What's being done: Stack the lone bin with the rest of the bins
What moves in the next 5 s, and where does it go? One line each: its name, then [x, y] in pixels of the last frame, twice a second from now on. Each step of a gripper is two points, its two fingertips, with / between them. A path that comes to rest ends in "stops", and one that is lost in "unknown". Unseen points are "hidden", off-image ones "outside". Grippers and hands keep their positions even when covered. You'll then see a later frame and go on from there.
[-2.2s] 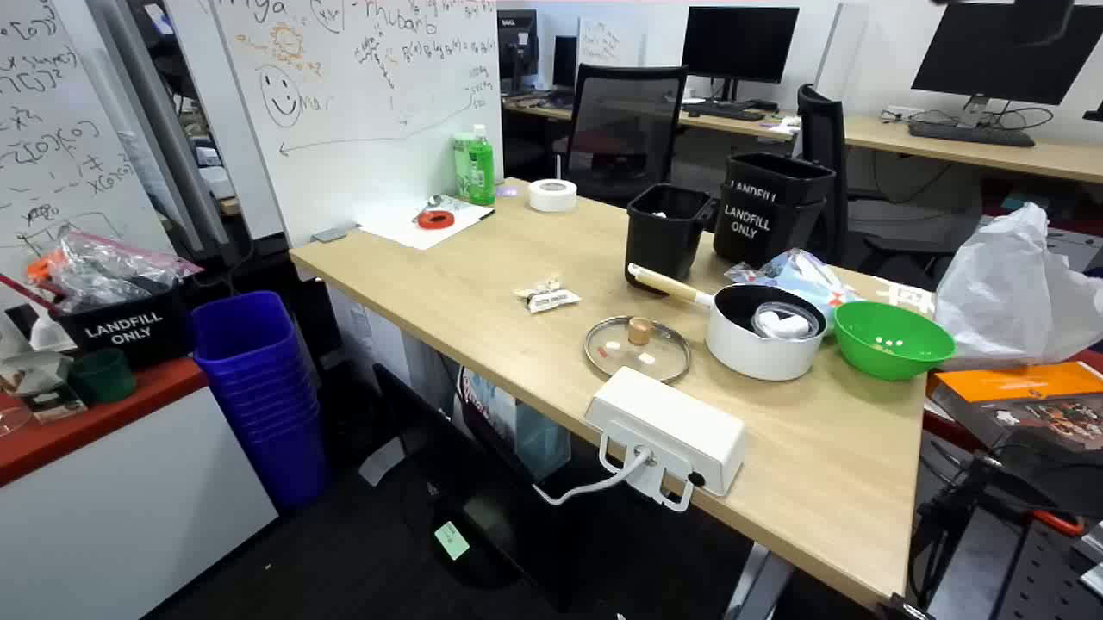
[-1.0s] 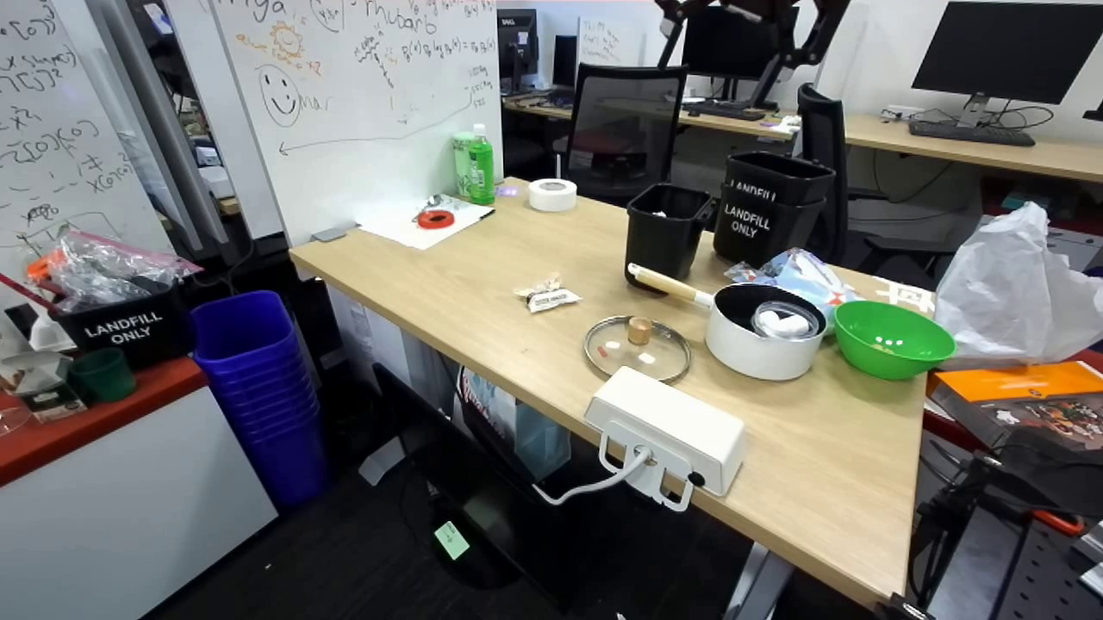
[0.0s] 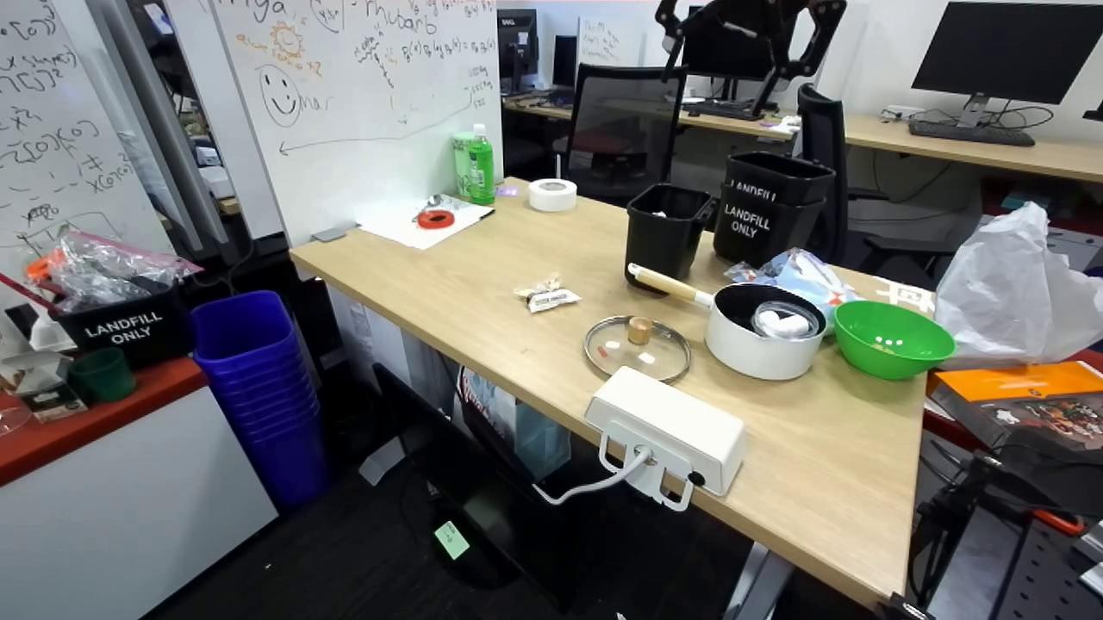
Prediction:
gripper: [748, 112]/[667, 82] [744, 172]/[683, 150] [716, 173]/[663, 150] [724, 175]/[672, 152] [724, 198]/[681, 178] [717, 218]/[679, 198] [710, 226]/[675, 206] [704, 227]/[672, 206] [695, 231]/[666, 210] [696, 232]/[666, 211] [695, 248]/[667, 228]

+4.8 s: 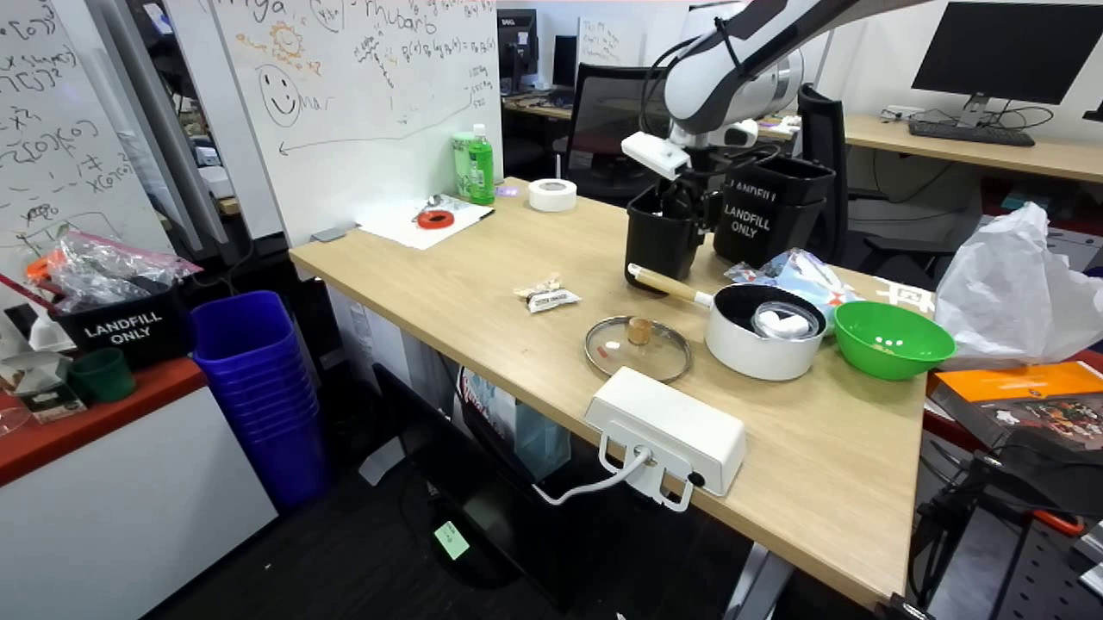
single black landfill bin: [665, 238] [665, 238] [662, 234] [662, 226] [669, 218] [677, 209] [674, 210] [674, 212] [680, 198] [691, 152] [710, 129]
gripper: [697, 244]/[667, 224] [687, 246]/[669, 233] [679, 240]/[676, 238] [680, 234]/[678, 233] [696, 202]/[694, 202] [720, 198]/[717, 197] [728, 195]/[724, 195] [727, 197]/[723, 197] [732, 187]/[728, 187] [745, 134]/[742, 134] [771, 110]/[768, 109]

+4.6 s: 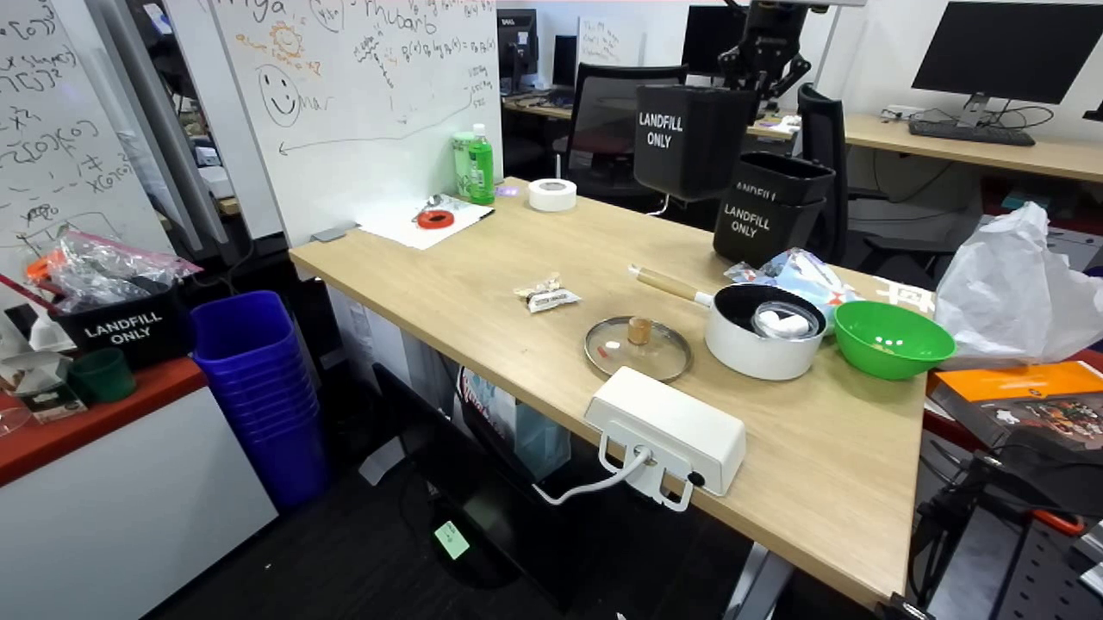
single black landfill bin: [693, 141] [714, 125] [736, 110] [755, 99] [773, 91] [790, 84] [793, 85] [793, 91] [805, 96] [803, 109] [802, 118]
gripper: [749, 125]/[746, 124] [776, 104]/[773, 104] [796, 92]/[793, 92] [809, 86]/[806, 86] [809, 87]/[806, 86] [850, 69]/[847, 68] [852, 78]/[849, 78] [852, 80]/[849, 79] [862, 84]/[859, 83] [864, 94]/[861, 94] [864, 100]/[861, 101]

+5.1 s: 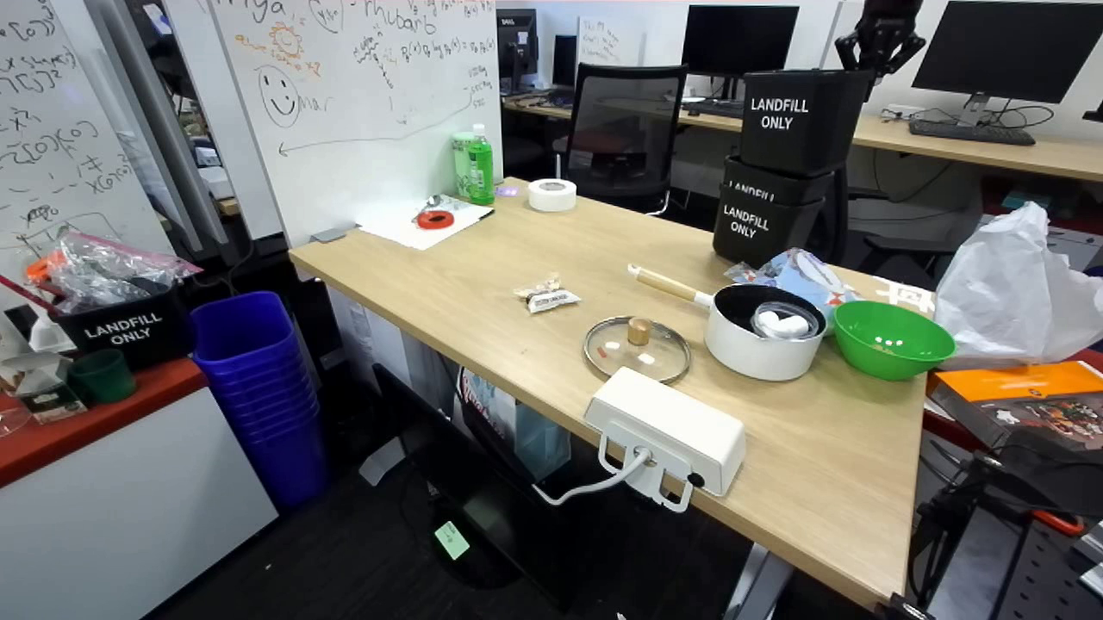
single black landfill bin: [801, 119] [798, 120] [794, 122] [789, 118] [788, 114] [792, 114] [798, 122] [798, 134] [796, 147] [795, 161] [794, 167]
gripper: [863, 101]/[859, 101] [857, 106]/[854, 106] [854, 104]/[851, 104] [847, 104]/[844, 104] [842, 102]/[839, 101] [845, 103]/[842, 103] [857, 110]/[854, 109] [853, 121]/[850, 120] [862, 132]/[843, 132] [875, 127]/[828, 129] [880, 119]/[824, 122]

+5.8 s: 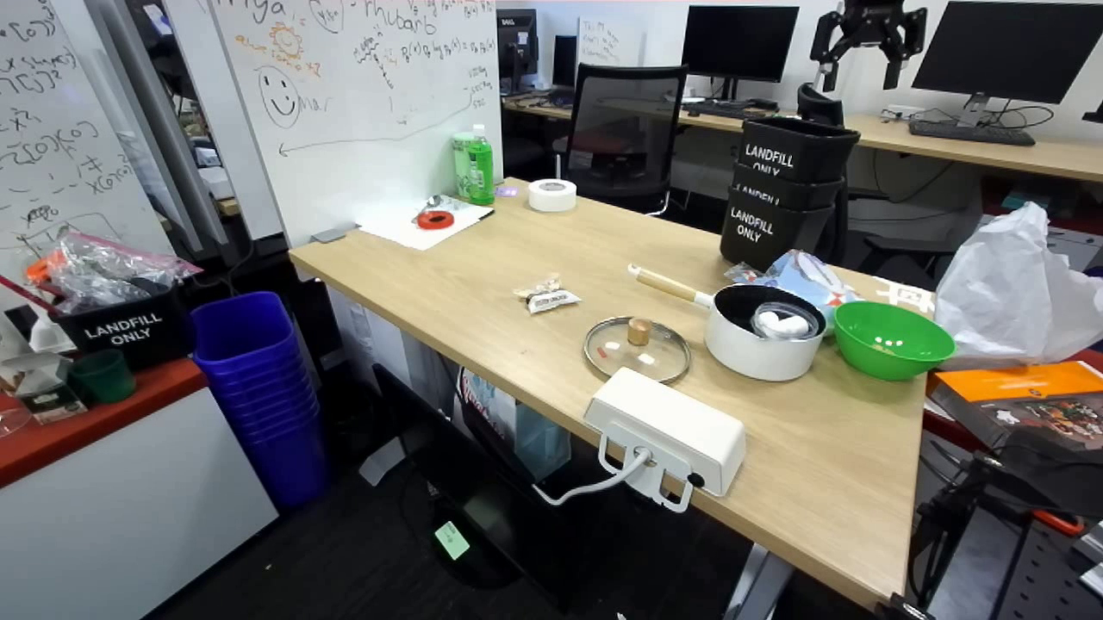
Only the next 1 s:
gripper: [888, 89]/[832, 92] [882, 93]/[837, 99] [900, 101]/[870, 111]

